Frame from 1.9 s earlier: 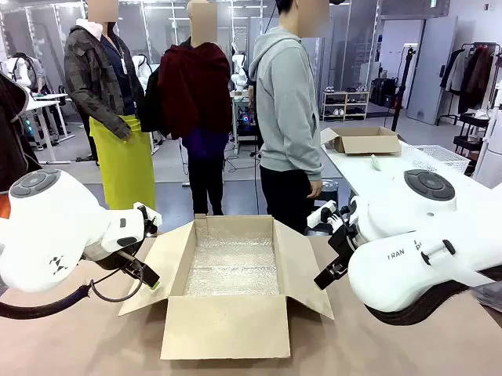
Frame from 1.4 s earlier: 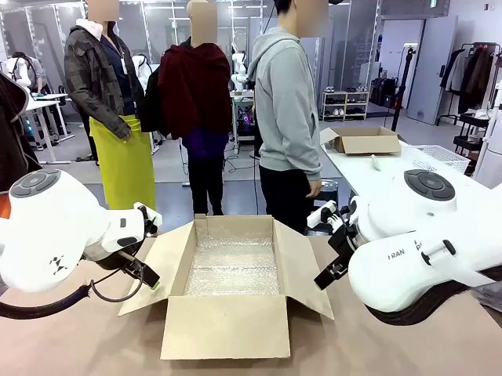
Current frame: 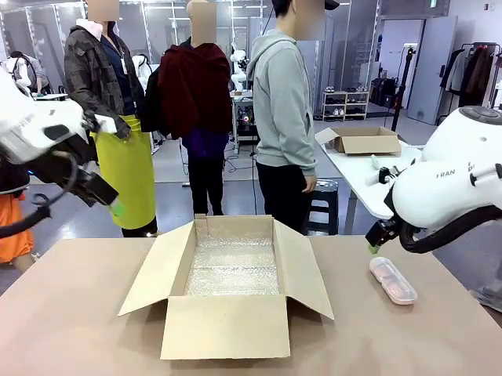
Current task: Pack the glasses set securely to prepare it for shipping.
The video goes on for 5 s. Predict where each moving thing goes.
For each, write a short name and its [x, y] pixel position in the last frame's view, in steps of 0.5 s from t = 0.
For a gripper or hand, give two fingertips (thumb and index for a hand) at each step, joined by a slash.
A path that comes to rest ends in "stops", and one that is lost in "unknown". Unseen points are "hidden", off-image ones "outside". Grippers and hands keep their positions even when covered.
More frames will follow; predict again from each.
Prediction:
pink glasses case with clear lid: [393, 280] [393, 280] [393, 280] [393, 280] [393, 280] [393, 280] [393, 280] [393, 276] [383, 256] [373, 236] [304, 211]
green glasses case with clear lid: [375, 162] [375, 162] [375, 162] [375, 162] [367, 149] [360, 132] [354, 129] [337, 130] hidden hidden hidden
hand on the left: [314, 188]/[305, 193] [337, 175]/[331, 181] [361, 161]/[357, 169] [403, 149]/[401, 159] [428, 146]/[430, 155] [425, 140]/[427, 148] [359, 125]/[356, 133] [347, 125]/[341, 133] [349, 134]/[346, 143] [351, 143]/[351, 153] [361, 141]/[355, 148]
hand on the right: outside outside outside [369, 157]/[371, 164] outside outside outside [336, 129]/[332, 136] [342, 130]/[343, 137] [348, 131]/[354, 138] [362, 136]/[367, 143]
robot's left gripper: [121, 212]/[97, 202] [86, 188]/[64, 180] [91, 194]/[69, 185] stops
robot's right gripper: [404, 242]/[373, 251] [411, 250]/[380, 255] [411, 250]/[379, 255] [407, 256]/[376, 260] [401, 270]/[369, 270] [412, 282]/[380, 281] [407, 289]/[382, 288] [405, 286]/[384, 287] [407, 262]/[386, 264] [379, 239]/[367, 248] [306, 211]/[305, 224]

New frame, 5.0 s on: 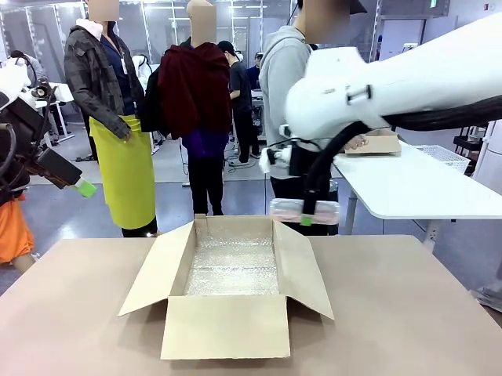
pink glasses case with clear lid: [304, 211] [250, 236] [238, 249] [233, 257] stops
hand on the left: [361, 141]/[355, 148] outside [351, 124]/[349, 132] [341, 126]/[340, 134] [331, 128]/[329, 138] outside outside outside outside outside [323, 151]/[324, 159]
hand on the right: [362, 136]/[367, 143] outside [353, 119]/[359, 123] [342, 120]/[348, 125] [330, 122]/[336, 128] outside outside outside outside outside [321, 128]/[313, 137]
robot's right gripper: [306, 211]/[305, 224] [254, 233]/[255, 247] [238, 248]/[239, 261] [235, 244]/[235, 261] [236, 240]/[236, 258] [236, 240]/[236, 258] [236, 240]/[236, 258] [240, 222]/[239, 238] [264, 198]/[257, 213] [329, 201]/[306, 213] [396, 209]/[363, 213]

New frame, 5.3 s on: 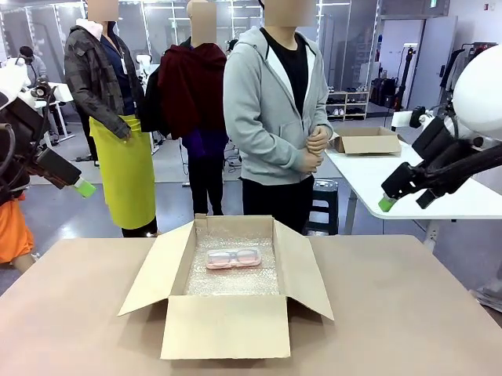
hand on the left: [319, 155]/[322, 162] [314, 159]/[317, 166] [309, 164]/[311, 171] [306, 165]/[309, 173] [316, 164]/[318, 172] [326, 162]/[329, 169] [331, 162]/[335, 169] [331, 163]/[335, 170] [328, 164]/[332, 171] [320, 174]/[322, 181] [293, 196]/[289, 205]
hand on the right: [316, 131]/[307, 139] [309, 133]/[301, 143] [303, 136]/[294, 146] [302, 138]/[292, 148] [311, 137]/[302, 146] [326, 136]/[316, 144] [332, 137]/[322, 145] [332, 137]/[322, 146] [329, 138]/[319, 147] [324, 138]/[316, 145] [321, 136]/[313, 144]

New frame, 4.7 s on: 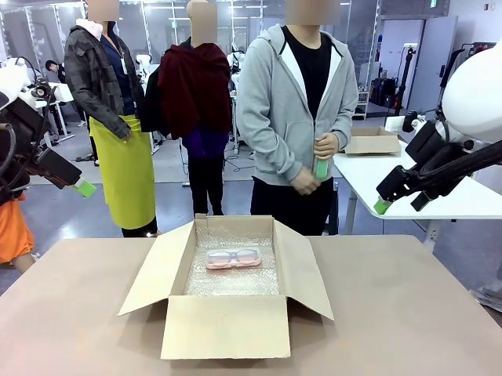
green glasses case with clear lid: [322, 160] [320, 158] [321, 158] [322, 158] [327, 158] [334, 158] [358, 157] [358, 155] [357, 162] [356, 174] [363, 217]
hand on the left: [317, 179]/[317, 186] [284, 202]/[279, 211] [280, 204]/[275, 212] [279, 204]/[275, 213] [282, 204]/[277, 213] [286, 204]/[281, 212] [310, 195]/[305, 204] [350, 160]/[351, 168] [360, 160]/[361, 168] [359, 173]/[356, 184] [363, 209]/[357, 227]
hand on the right: [322, 137]/[315, 144] [321, 136]/[313, 144] [321, 137]/[314, 144] [323, 137]/[316, 145] [329, 138]/[322, 146] [338, 137]/[330, 146] [368, 140]/[366, 153] [367, 141]/[367, 154] [363, 148]/[366, 160] [363, 157]/[370, 167] [361, 158]/[367, 168]

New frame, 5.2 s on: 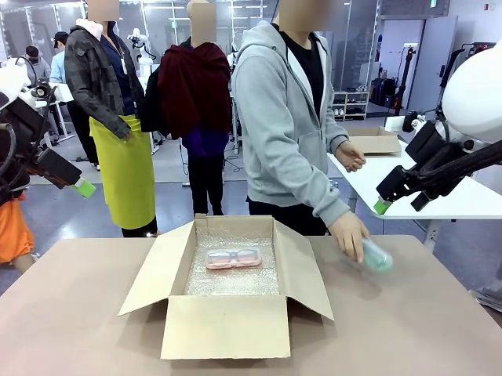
green glasses case with clear lid: [370, 253] [383, 277] [385, 277] [385, 277] [385, 277] [385, 277] [385, 277] [385, 277] [385, 277] [386, 277] [387, 263]
clear bubble wrap sheet: [367, 174] [367, 174] [367, 174] [367, 174] [367, 174] [367, 174] [353, 174] [330, 181] [359, 181] [370, 181] [370, 181]
hand on the left: [368, 236]/[361, 262] [382, 253]/[378, 271] [336, 219]/[348, 224] [260, 233]/[256, 244] [339, 204]/[335, 214] [362, 180]/[369, 184] [343, 155]/[340, 161] [340, 163]/[336, 172] [383, 173]/[380, 183] [403, 180]/[402, 189] [393, 172]/[393, 181]
hand on the right: [360, 154]/[362, 165] [346, 153]/[348, 164] [344, 156]/[345, 168] [342, 156]/[342, 168] [330, 151]/[331, 164] outside outside [334, 131]/[338, 136] outside outside outside
robot's right gripper: [414, 209]/[379, 211] [414, 209]/[379, 211] [414, 209]/[379, 211] [429, 223]/[394, 222] [421, 246]/[385, 246] [410, 263]/[375, 263] [407, 270]/[372, 268] [406, 274]/[373, 272] [403, 278]/[370, 277] [393, 282]/[375, 282] [395, 278]/[373, 277]

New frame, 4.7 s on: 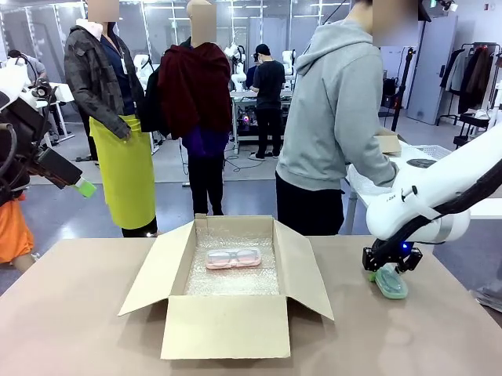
green glasses case with clear lid: [387, 277] [387, 254] [381, 230] [358, 226] [330, 229] [302, 233] [273, 236] [248, 248] [233, 262] [233, 274] [234, 280]
small open cardboard box: [364, 141] [363, 141] [361, 142] [367, 145] [374, 151] [380, 157] [387, 164] stops
clear bubble wrap sheet: [371, 181] [369, 181] [362, 180] [361, 179] hidden hidden hidden hidden hidden hidden hidden
hand on the left: [404, 180]/[404, 190] [386, 167]/[386, 176] [366, 168]/[363, 176] [353, 162]/[354, 171] outside outside outside outside outside outside outside
hand on the right: outside [358, 134]/[367, 136] outside [332, 125]/[337, 129] outside outside outside outside outside outside outside
robot's right gripper: [389, 282]/[378, 281] [395, 266]/[372, 266] [391, 231]/[370, 234] [355, 224]/[350, 234] [348, 228]/[349, 240] [333, 222]/[337, 236] [271, 231]/[278, 245] [236, 244]/[239, 259] [231, 261]/[232, 275] [231, 273]/[232, 289] [230, 266]/[232, 286]

